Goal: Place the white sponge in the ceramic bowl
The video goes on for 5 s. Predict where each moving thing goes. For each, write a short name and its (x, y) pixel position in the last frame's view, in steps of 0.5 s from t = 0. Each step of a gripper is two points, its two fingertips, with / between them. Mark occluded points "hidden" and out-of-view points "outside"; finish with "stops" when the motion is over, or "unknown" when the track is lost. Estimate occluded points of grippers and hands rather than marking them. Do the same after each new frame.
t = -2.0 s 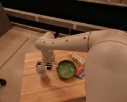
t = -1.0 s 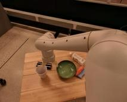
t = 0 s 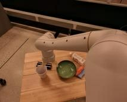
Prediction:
robot's right gripper: (44, 67)/(57, 66) (51, 60)/(63, 58) (56, 57)/(68, 56) (57, 61)/(68, 61) (69, 64)/(81, 64) (79, 63)/(90, 66) (78, 64)/(89, 67) (77, 64)/(89, 67) (77, 64)/(89, 67) (76, 62)/(88, 65) (78, 58)/(89, 61)

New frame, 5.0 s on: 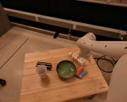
robot's right gripper: (78, 58)/(89, 61) (79, 58)/(90, 63) (85, 61)/(95, 67) (84, 60)/(94, 66) (84, 64)/(94, 70) (87, 68)/(97, 75) (87, 70)/(96, 77) (82, 68)/(92, 74) (80, 70)/(90, 76) (83, 72)/(87, 74) (85, 73)/(86, 73)

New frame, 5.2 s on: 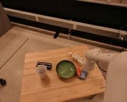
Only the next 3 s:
blue-grey sponge: (83, 74) (82, 69) (79, 66) (73, 66) (68, 65) (69, 66) (70, 67)
robot's right gripper: (86, 73)/(86, 73) (88, 67)/(89, 68) (80, 64)/(80, 64) (70, 64)/(72, 64) (68, 62)/(73, 64) (65, 61)/(77, 65) (65, 61)/(77, 65)

